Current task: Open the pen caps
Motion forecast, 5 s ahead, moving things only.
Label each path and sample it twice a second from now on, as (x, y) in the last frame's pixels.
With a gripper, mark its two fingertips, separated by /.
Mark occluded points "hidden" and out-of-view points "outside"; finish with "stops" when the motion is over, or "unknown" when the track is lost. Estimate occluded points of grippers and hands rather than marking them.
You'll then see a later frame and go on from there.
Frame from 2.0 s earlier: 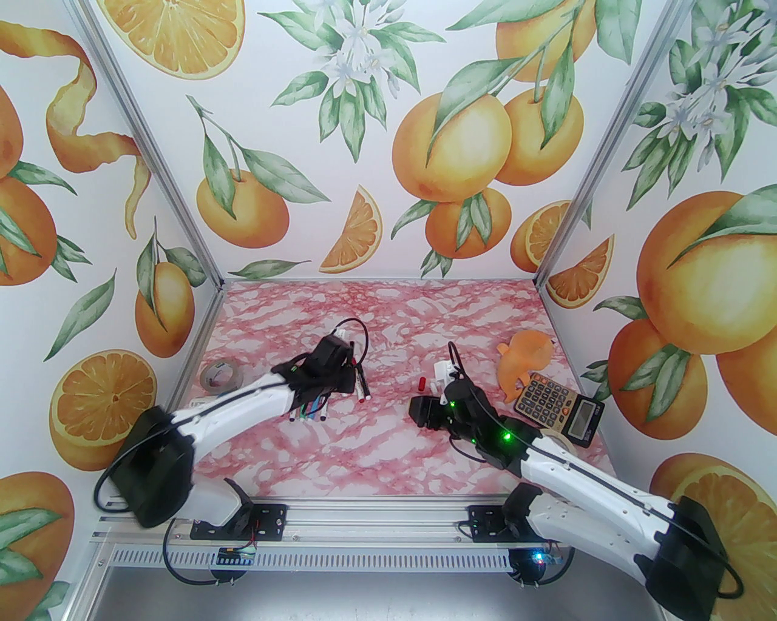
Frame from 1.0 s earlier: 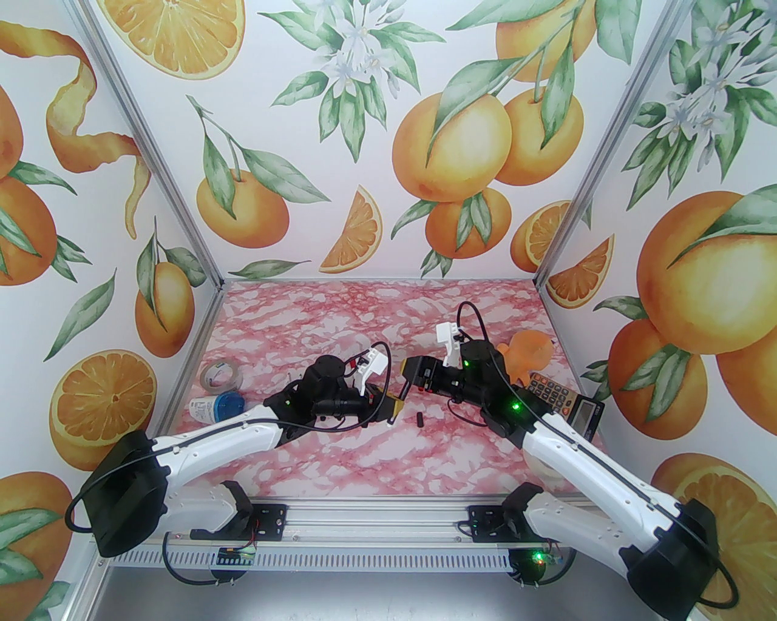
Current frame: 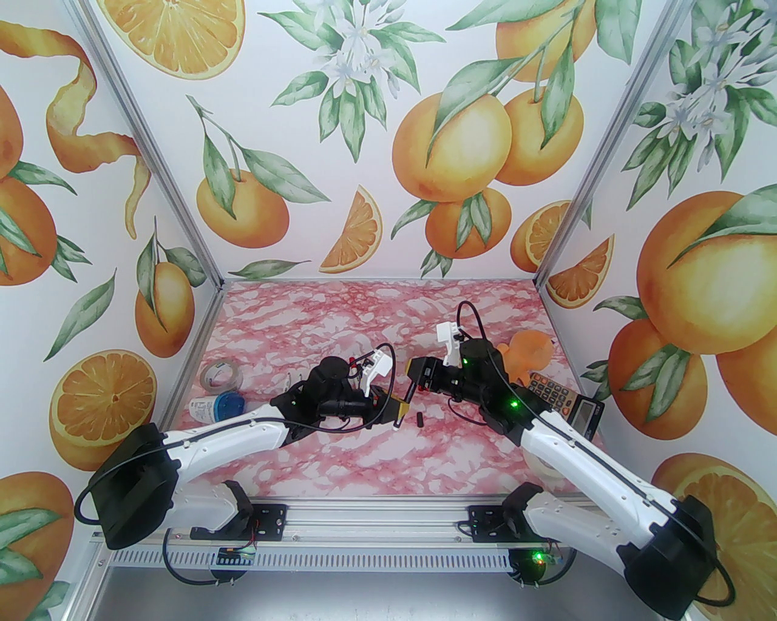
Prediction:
black pen with white tip: (404, 404) (406, 401) (408, 399) (411, 396) (411, 392) (405, 393) (397, 396) (378, 397) (359, 399) (362, 402) (365, 405)
left gripper: (402, 412)/(407, 405) (407, 411)/(410, 404) (411, 412)/(414, 404) (414, 410)/(418, 402) (414, 407)/(418, 399) (408, 410)/(412, 402) (398, 414)/(402, 407) (378, 416)/(382, 408) (358, 418)/(362, 410) (361, 421)/(365, 412) (363, 423)/(368, 415)
right gripper: (410, 375)/(412, 363) (410, 374)/(412, 363) (412, 372)/(414, 361) (416, 370)/(417, 359) (414, 364)/(417, 355) (426, 360)/(428, 351) (437, 363)/(439, 354) (434, 394)/(435, 386) (431, 426)/(431, 418) (427, 426)/(427, 418) (424, 426)/(424, 418)

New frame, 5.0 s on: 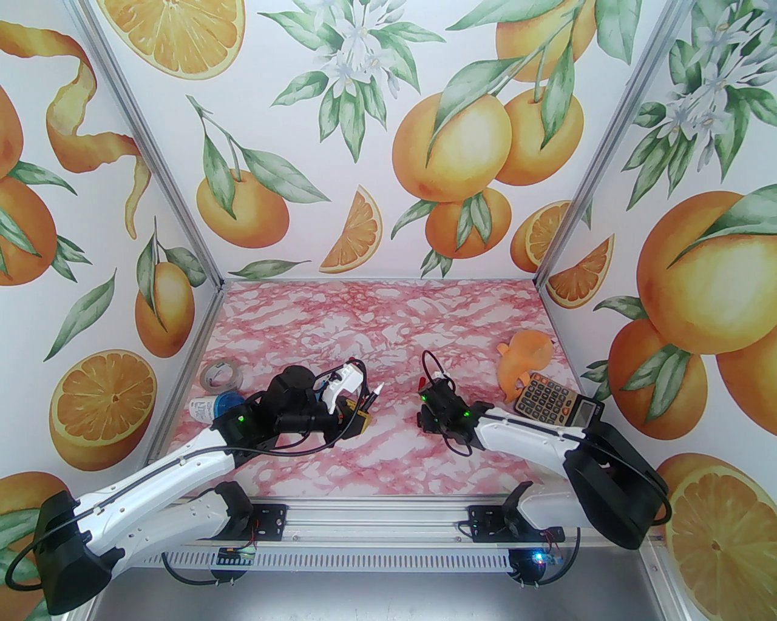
black pen with white tip: (365, 405) (365, 401) (364, 398) (351, 393) hidden hidden hidden hidden hidden (339, 401) (339, 401)
left gripper: (363, 423)/(368, 415) (363, 420)/(368, 412) (363, 417)/(368, 409) (349, 412)/(355, 408) (343, 410)/(349, 409) (338, 410)/(346, 410) (337, 411)/(344, 411) (333, 411)/(347, 411) (335, 404)/(350, 404) (342, 395)/(357, 395) (349, 392)/(363, 392)
right gripper: (424, 426)/(424, 418) (422, 426)/(422, 417) (421, 427)/(421, 415) (415, 418)/(415, 402) (403, 428)/(402, 411) (392, 437)/(390, 419) stops

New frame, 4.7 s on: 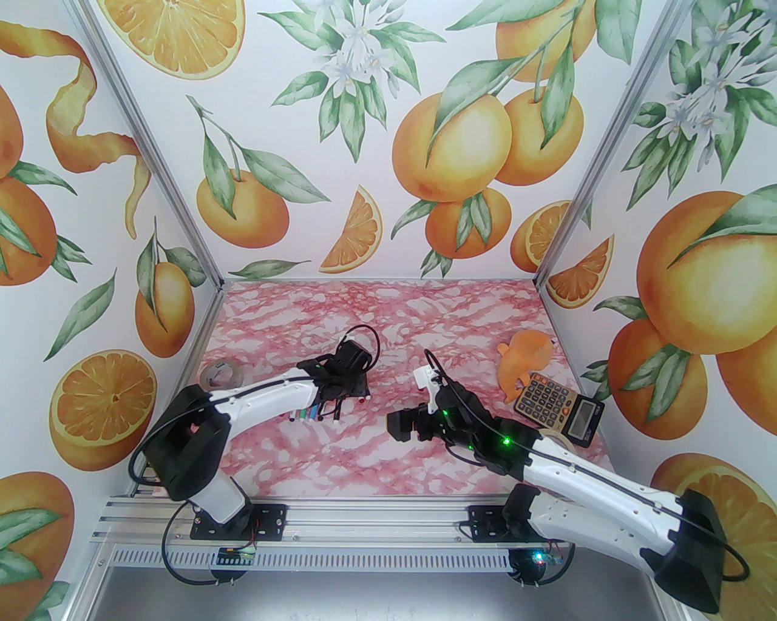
white marker with red end: (357, 383) (357, 383) (357, 383) (355, 383) (354, 383) (353, 375) (367, 376) (385, 389) (396, 400) (400, 403) (402, 404)
red marker cap: hidden hidden hidden hidden hidden (356, 347) (372, 354) (388, 360) hidden hidden hidden
left gripper: (347, 392)/(362, 392) (350, 393)/(364, 393) (348, 392)/(363, 392) (349, 392)/(361, 392) (350, 391)/(358, 391) (348, 388)/(355, 388) (360, 393)/(366, 389) (379, 403)/(384, 396) (391, 411)/(396, 403) (395, 414)/(400, 407) (397, 415)/(402, 407)
right gripper: (391, 433)/(388, 415) (392, 433)/(391, 415) (392, 433)/(391, 415) (392, 433)/(391, 415) (392, 433)/(391, 415) (392, 429)/(391, 411) (399, 405)/(400, 388) (404, 381)/(407, 365) stops

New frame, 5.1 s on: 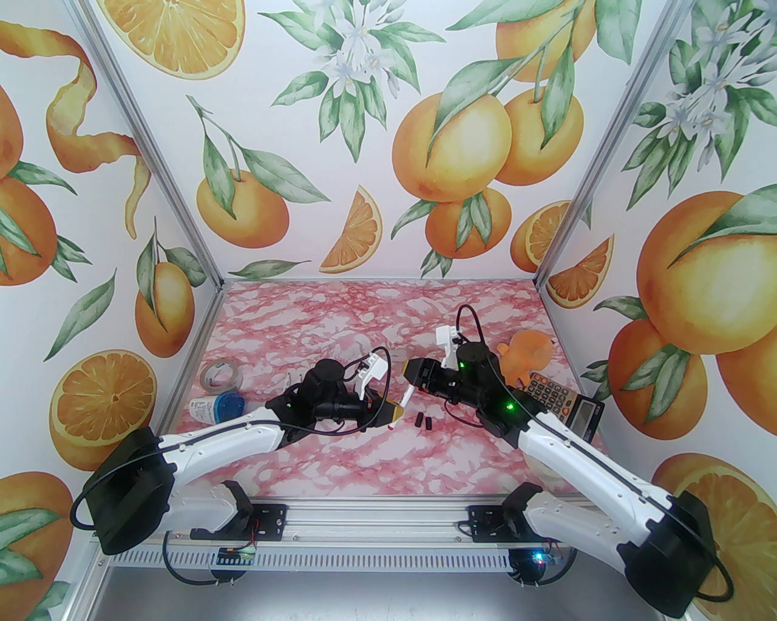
white marker with red end: (402, 404) (402, 404) (402, 404) (402, 404) (402, 404) (406, 404) (412, 413) (417, 423) (407, 418) (393, 409) (388, 409)
left gripper: (397, 415)/(402, 408) (397, 415)/(402, 408) (397, 415)/(402, 408) (399, 415)/(404, 407) (406, 414)/(411, 406) (412, 416)/(417, 409) (416, 428)/(420, 421) (419, 441)/(422, 433) (408, 433)/(413, 425) (394, 423)/(399, 415) (390, 423)/(394, 415)
right gripper: (404, 377)/(408, 361) (404, 377)/(408, 363) (406, 377)/(407, 366) (406, 376)/(407, 366) (406, 376)/(407, 366) (411, 378)/(412, 369) (430, 369)/(432, 360) (449, 360)/(453, 350) (446, 380)/(448, 371) (441, 418)/(441, 410) (438, 423)/(438, 414)

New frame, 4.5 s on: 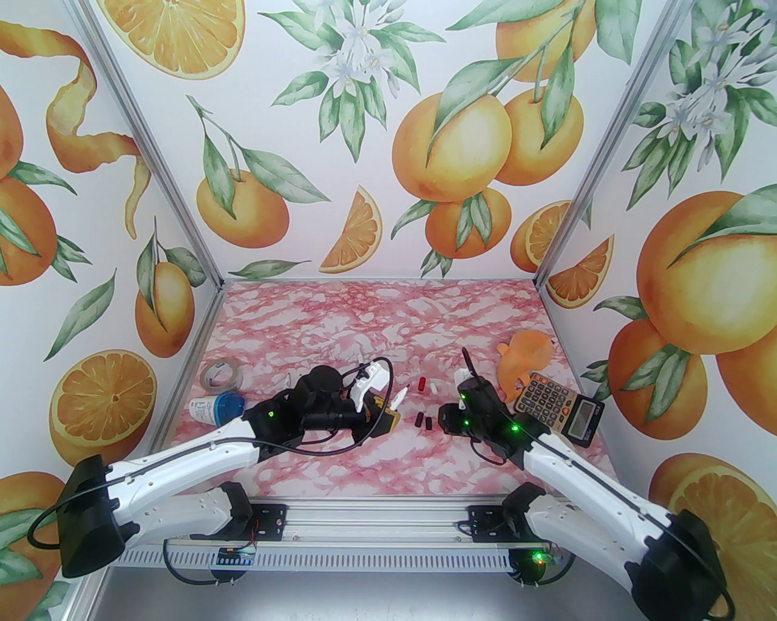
white marker with red end: (392, 409) (388, 410) (384, 410) (380, 411) (382, 410) (378, 401) (363, 393) hidden hidden (351, 401) (351, 401)
left gripper: (393, 422)/(398, 415) (389, 423)/(394, 415) (385, 424)/(390, 416) (381, 425)/(386, 416) (382, 425)/(387, 417) (377, 417)/(382, 409) (360, 417)/(365, 412) (353, 415)/(360, 414) stops
right gripper: (441, 421)/(441, 412) (438, 423)/(438, 414) (436, 425)/(436, 416) (433, 427)/(433, 418) (434, 428)/(434, 415) (431, 420)/(431, 404) (420, 421)/(420, 403) (410, 433)/(409, 415) (402, 441)/(399, 423) stops

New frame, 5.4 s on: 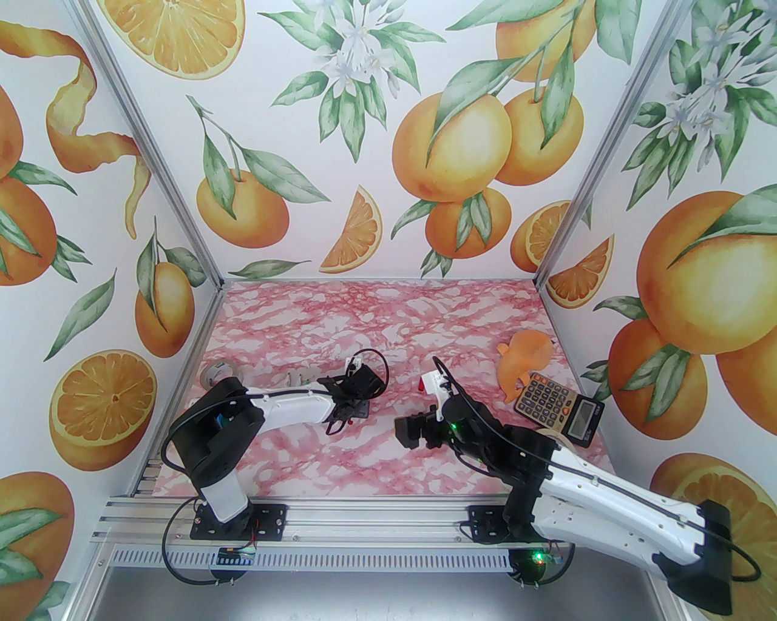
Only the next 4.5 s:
black pen with clear cap: hidden hidden hidden (364, 378) (364, 378) (366, 378) (367, 378) (369, 376) (383, 380) (405, 392)
left gripper: (347, 412)/(362, 412) (350, 403)/(364, 403) (361, 394)/(376, 394) (362, 391)/(376, 391) (362, 389)/(375, 389) (363, 387)/(374, 387) (365, 386)/(373, 386) (367, 385)/(374, 385) (379, 391)/(386, 388) (399, 402)/(404, 395)
right gripper: (398, 439)/(396, 421) (398, 439)/(396, 421) (402, 438)/(399, 420) (403, 438)/(402, 420) (403, 438)/(402, 420) (403, 438)/(402, 420) (403, 438)/(402, 420) (407, 434)/(405, 415) (413, 412)/(412, 395) (418, 385)/(421, 370)

